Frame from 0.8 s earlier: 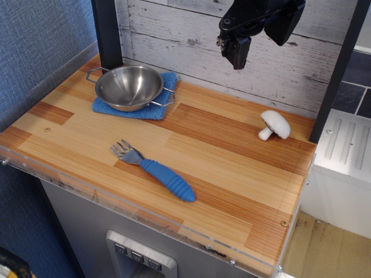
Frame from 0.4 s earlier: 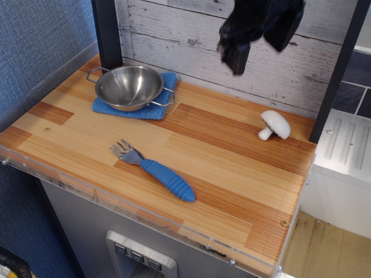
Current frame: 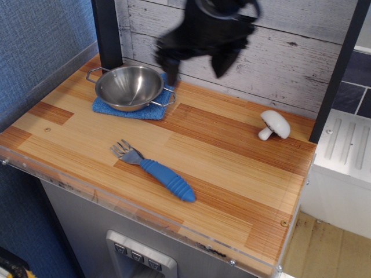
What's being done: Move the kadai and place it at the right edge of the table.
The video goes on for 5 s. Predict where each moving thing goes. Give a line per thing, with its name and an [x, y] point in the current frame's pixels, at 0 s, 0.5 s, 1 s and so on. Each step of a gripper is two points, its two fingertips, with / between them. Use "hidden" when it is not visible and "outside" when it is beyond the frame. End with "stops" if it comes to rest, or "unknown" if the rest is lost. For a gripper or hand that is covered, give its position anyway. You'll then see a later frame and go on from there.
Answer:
steel kadai: [130, 88] [130, 88] [130, 88] [130, 88] [130, 88] [130, 88] [130, 88] [121, 87] [121, 64] [151, 60] [188, 93]
black robot gripper: [171, 84]/[219, 76] [115, 58]/[162, 75] [108, 64]/[143, 92] [118, 83]/[131, 115] [128, 91]/[126, 122] [133, 95]/[131, 120] [133, 101]/[130, 118] [124, 103]/[122, 112] [124, 81]/[123, 88] [151, 79]/[148, 87] [182, 114]/[179, 122]

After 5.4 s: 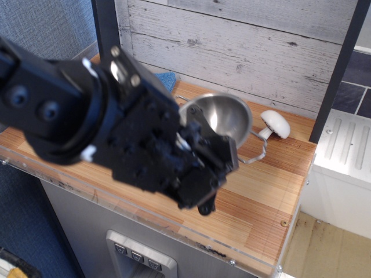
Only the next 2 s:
steel kadai: [216, 123] [232, 151] [238, 156] stops
black robot gripper: [206, 146]/[202, 155] [219, 173]/[215, 181] [227, 175]/[220, 190] [230, 168]/[216, 202] [231, 162]/[213, 209]

